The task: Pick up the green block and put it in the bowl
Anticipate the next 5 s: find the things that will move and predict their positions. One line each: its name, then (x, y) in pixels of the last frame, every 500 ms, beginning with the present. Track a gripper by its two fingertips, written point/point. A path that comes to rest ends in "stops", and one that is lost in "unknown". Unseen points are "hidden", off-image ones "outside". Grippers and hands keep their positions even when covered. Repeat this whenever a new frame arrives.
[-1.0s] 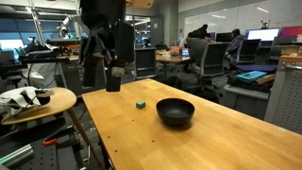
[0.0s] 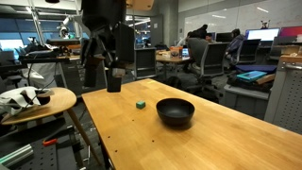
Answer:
green block: (141, 105) (141, 105) (141, 105) (141, 105) (141, 105) (141, 105) (140, 104) (143, 99) (149, 89) (159, 96) (170, 104)
gripper: (114, 92)/(91, 88) (132, 91)/(112, 90) (135, 95)/(118, 95) (140, 100)/(125, 98) (142, 105)/(129, 101) (144, 107)/(133, 103) (144, 106)/(138, 105) (146, 101)/(141, 99) (153, 89)/(148, 88) (170, 89)/(163, 88) (179, 102)/(173, 100)

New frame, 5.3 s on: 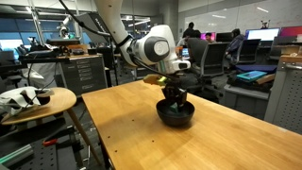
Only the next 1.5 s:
green block: (175, 108) (180, 114) stops
gripper: (181, 111)/(174, 109) (185, 113)/(173, 109) (190, 101)/(176, 98) (185, 88)/(172, 85)

